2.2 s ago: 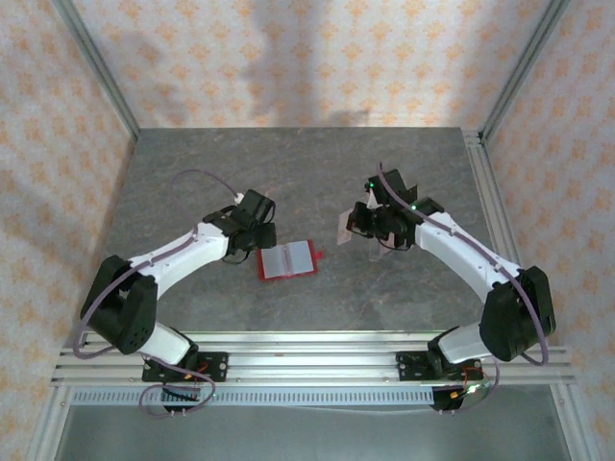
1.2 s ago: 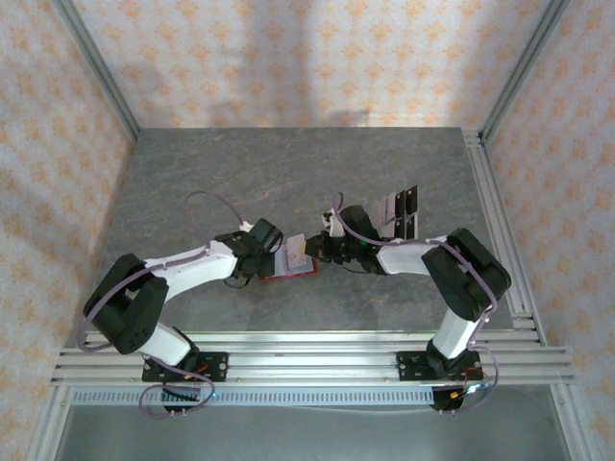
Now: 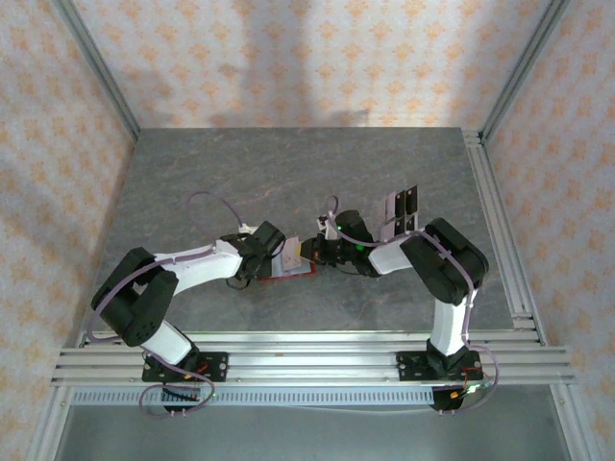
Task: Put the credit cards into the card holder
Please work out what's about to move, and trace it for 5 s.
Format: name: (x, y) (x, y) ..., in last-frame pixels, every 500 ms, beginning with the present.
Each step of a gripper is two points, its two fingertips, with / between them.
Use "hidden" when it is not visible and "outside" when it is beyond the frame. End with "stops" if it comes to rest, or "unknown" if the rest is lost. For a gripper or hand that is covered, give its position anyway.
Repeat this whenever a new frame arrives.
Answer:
pale pink credit card: (291, 254) (289, 255) (289, 257) (287, 259) (285, 259) (284, 259) (286, 259) (287, 259) (286, 259) (283, 260) (278, 260)
robot's right gripper: (297, 253)/(297, 253) (295, 254)/(295, 254) (294, 257)/(294, 257) (291, 259)/(291, 259) (288, 259)/(288, 259) (284, 253)/(294, 258) (290, 253)/(303, 256) (303, 250)/(304, 250) (303, 257)/(303, 257) (295, 258)/(295, 258) (287, 259)/(287, 259)

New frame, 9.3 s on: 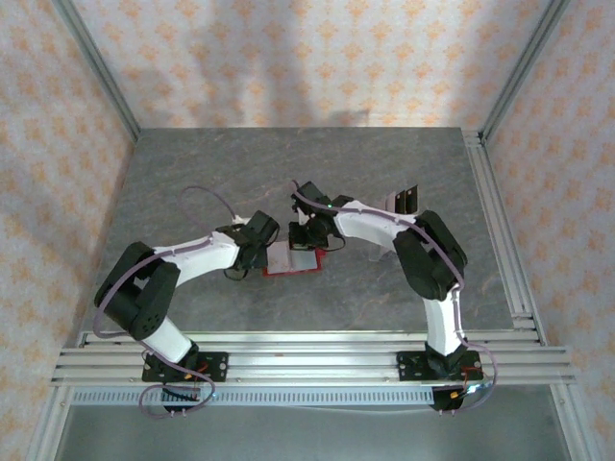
robot's left gripper: (237, 258)/(257, 257) (237, 256)/(256, 254) (239, 256)/(257, 254) (238, 256)/(257, 254) (243, 251)/(262, 250) (247, 257)/(267, 256) stops
robot's right gripper: (293, 248)/(293, 248) (291, 251)/(291, 251) (288, 256)/(288, 256) (288, 252)/(292, 252) (306, 259)/(320, 260) (302, 259)/(315, 261) (303, 263)/(317, 265) (301, 265)/(314, 267) (293, 261)/(306, 265) (289, 257)/(301, 260) (286, 248)/(298, 252)

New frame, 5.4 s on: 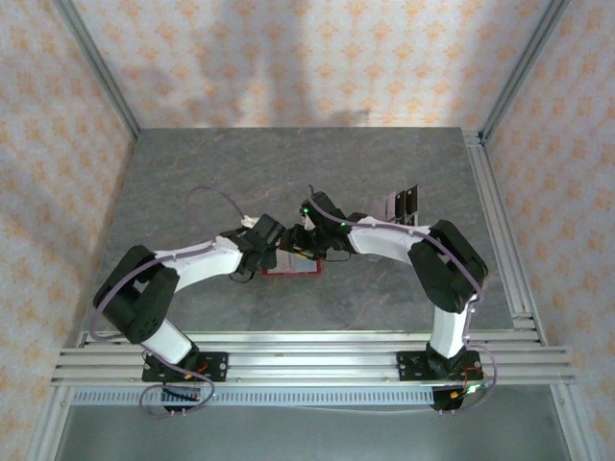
pale pink credit card: (381, 211) (381, 211) hidden hidden hidden (381, 211) (381, 211) (381, 211) (380, 209) (372, 205) (347, 214)
robot's left gripper: (248, 256)/(267, 255) (222, 254)/(242, 250) (228, 256)/(248, 253) (241, 252)/(261, 251) stops
robot's right gripper: (282, 248)/(294, 253) (268, 251)/(279, 255) (274, 228)/(286, 232) (353, 223)/(367, 224) (379, 225)/(390, 224) (383, 210)/(390, 210) (381, 207)/(387, 207) (385, 207)/(386, 207) (383, 205)/(383, 205) (378, 192)/(378, 192) (350, 212)/(350, 212)

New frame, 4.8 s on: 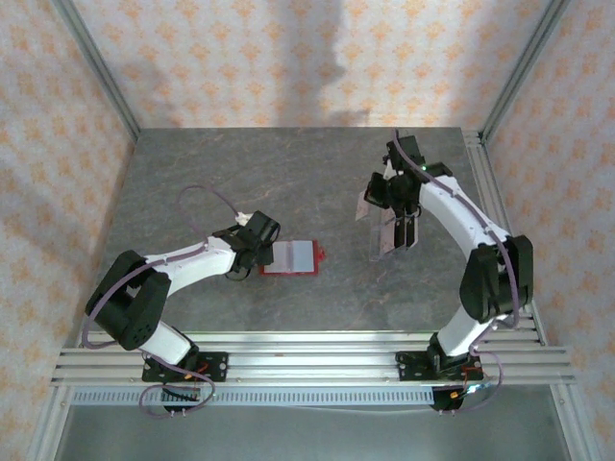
pale pink credit card: (363, 205) (324, 229) (299, 246) (298, 251) (296, 254) (291, 255) (286, 256) (283, 256) (281, 256) stops
robot's left gripper: (245, 252)/(264, 251) (246, 255)/(265, 255) (242, 258)/(262, 259) (242, 259)/(262, 259) (242, 259)/(262, 259) (242, 259)/(262, 259) (242, 259)/(262, 259) (242, 259)/(262, 259) (233, 255)/(253, 254) stops
robot's right gripper: (368, 199)/(368, 199) (320, 234)/(320, 234) (307, 246)/(307, 246) (305, 249)/(305, 249) (303, 251)/(303, 251) (300, 255)/(300, 255) (295, 255)/(295, 255) (286, 252)/(292, 255) (298, 250)/(301, 251) (294, 258)/(294, 258) (293, 260)/(293, 260)

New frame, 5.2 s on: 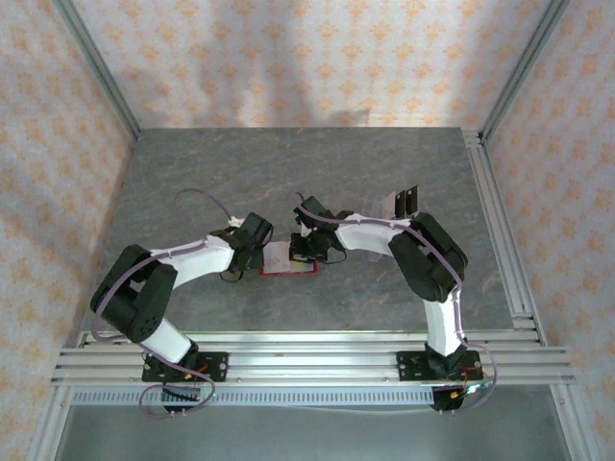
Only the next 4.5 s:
robot's right gripper: (293, 259)/(293, 259) (286, 257)/(286, 257) (287, 255)/(287, 255) (290, 253)/(290, 253) (289, 255)/(289, 255) (284, 255)/(284, 255) (280, 254)/(280, 254) (296, 239)/(310, 239) (296, 256)/(311, 256) (295, 261)/(309, 261)

